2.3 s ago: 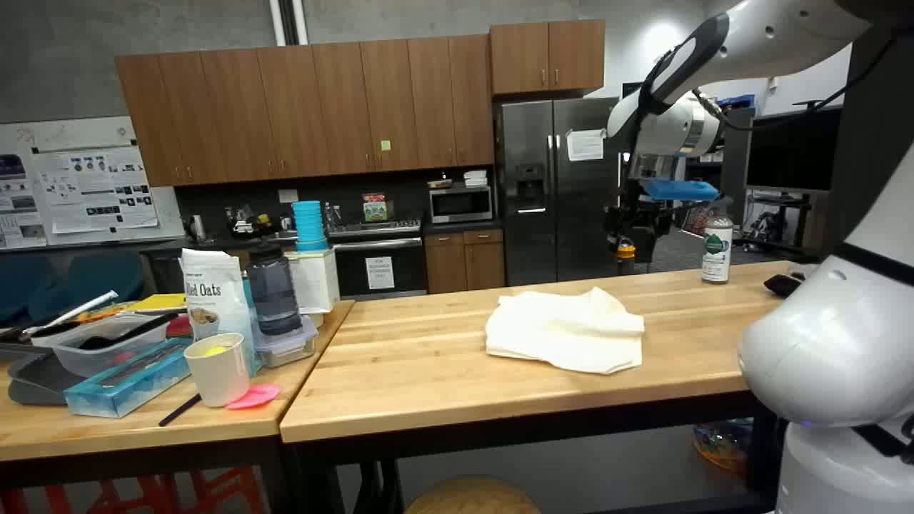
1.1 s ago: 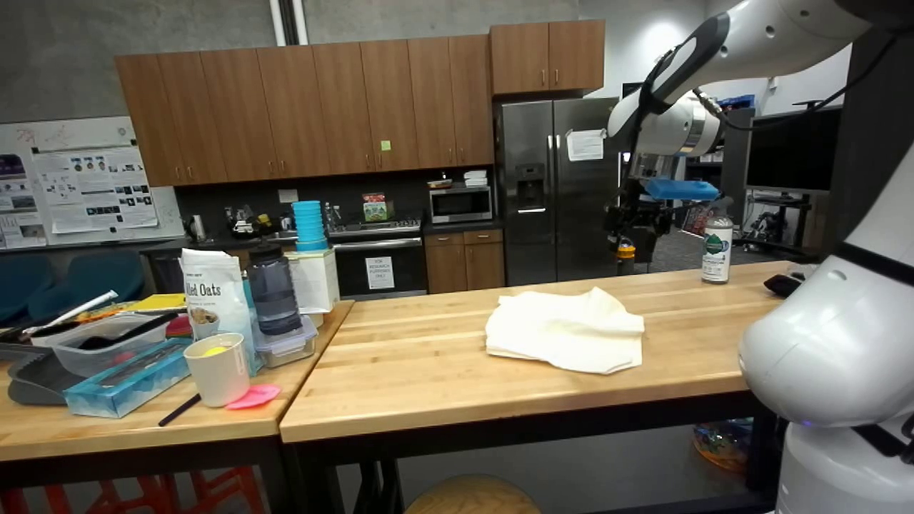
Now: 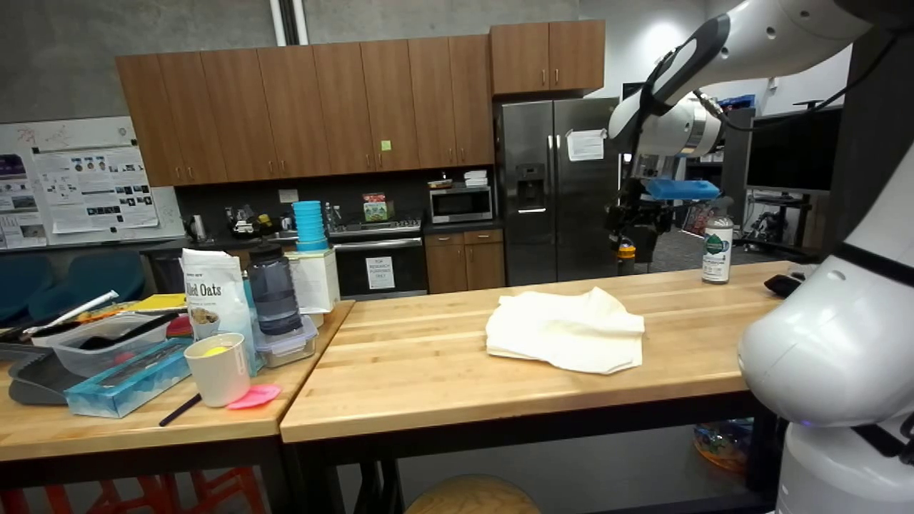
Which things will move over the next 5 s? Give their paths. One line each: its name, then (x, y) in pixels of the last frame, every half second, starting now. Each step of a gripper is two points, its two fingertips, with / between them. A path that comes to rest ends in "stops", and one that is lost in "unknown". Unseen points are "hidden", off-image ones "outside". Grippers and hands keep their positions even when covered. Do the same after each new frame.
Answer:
gripper: (648, 252)/(616, 253) (655, 215)/(624, 224) (635, 223)/(603, 230) (610, 265)/(578, 269) (582, 277)/(550, 278) (577, 295)/(545, 295) (574, 295)/(542, 296) (569, 298)/(541, 299) (570, 304)/(549, 305) (586, 319)/(573, 325) (579, 301)/(569, 313)

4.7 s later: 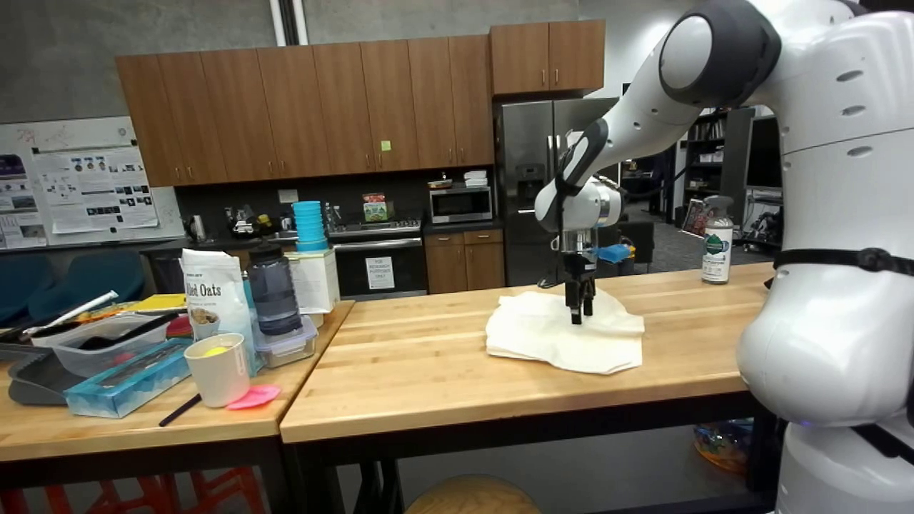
gripper: (588, 317)/(578, 326) (568, 294)/(556, 309) (561, 299)/(543, 313) (546, 285)/(524, 295) (521, 301)/(496, 303) (549, 312)/(525, 316) (570, 313)/(550, 324) (572, 313)/(553, 325) (569, 310)/(550, 323) (570, 313)/(550, 325) (565, 319)/(543, 330)

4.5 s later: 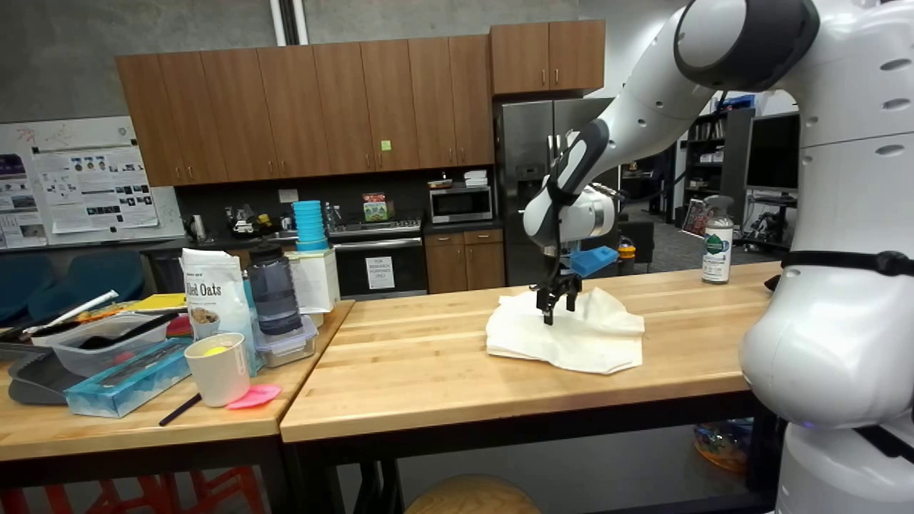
white cloth: (567, 330) (566, 330) (566, 330) (566, 329) (566, 326) (566, 316) (564, 304) (560, 295) (558, 288) stops
gripper: (570, 313)/(550, 325) (565, 319)/(543, 330) (561, 328)/(548, 334) (556, 331)/(555, 331) (556, 327)/(554, 328) (557, 297)/(555, 298) (557, 279)/(555, 279) (556, 269)/(555, 270) (556, 261)/(555, 262) (561, 256)/(560, 257) (563, 255)/(561, 256)

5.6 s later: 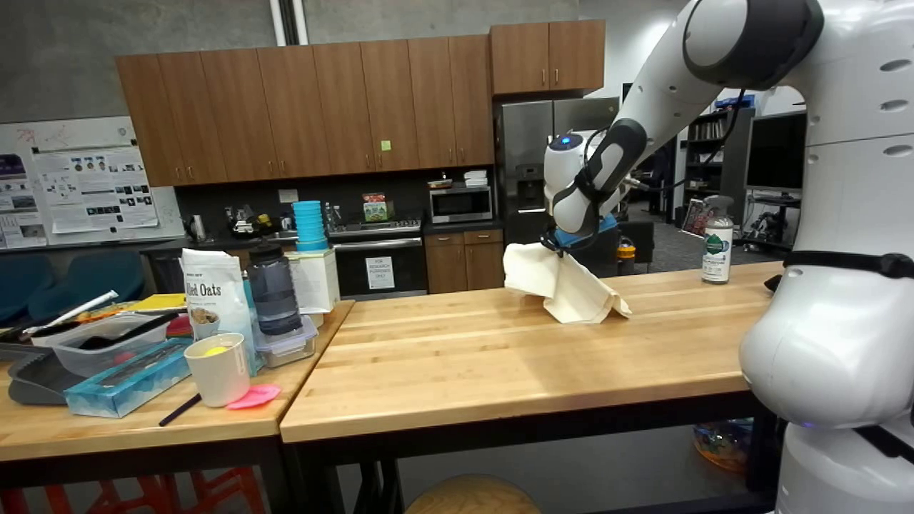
white cloth: (564, 283) (564, 283) (564, 283) (564, 283) (564, 283) (564, 283) (564, 283) (564, 283) (564, 284) (559, 300) (558, 307)
gripper: (563, 255)/(561, 256) (563, 255)/(561, 256) (563, 255)/(561, 256) (563, 255)/(561, 256) (562, 255)/(561, 256) (562, 255)/(561, 256) (562, 255)/(561, 256) (562, 255)/(561, 256) (562, 255)/(561, 256) (556, 277)/(555, 278) (537, 298)/(535, 297)

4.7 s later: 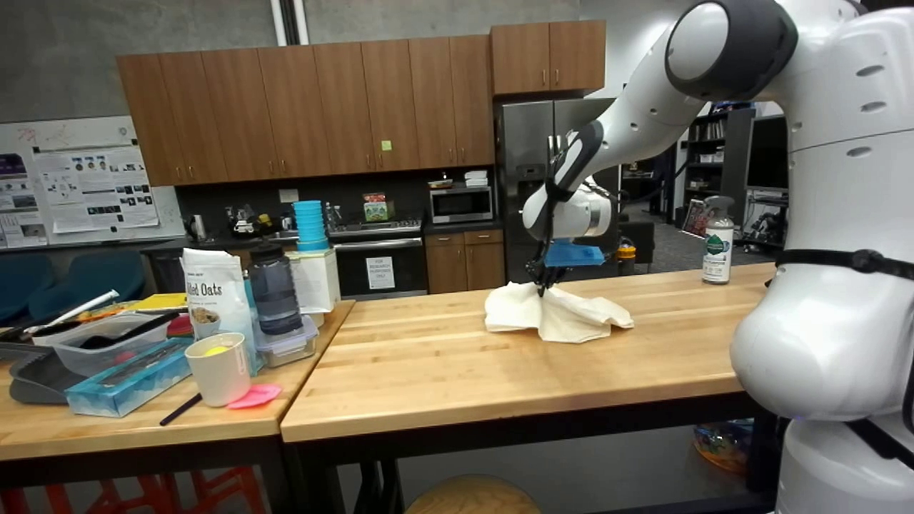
white cloth: (556, 311) (560, 303) (564, 295) (566, 297) (568, 325) (547, 372) (550, 381) (578, 353) (582, 335) (580, 321) (577, 306)
gripper: (543, 296)/(541, 296) (544, 288)/(542, 287) (560, 272)/(558, 271) (564, 269)/(562, 267) (564, 297)/(563, 296) (528, 348)/(526, 346) (527, 357)/(526, 355) (567, 317)/(565, 316) (566, 299)/(564, 299) (575, 307)/(573, 307) (571, 278)/(570, 278)

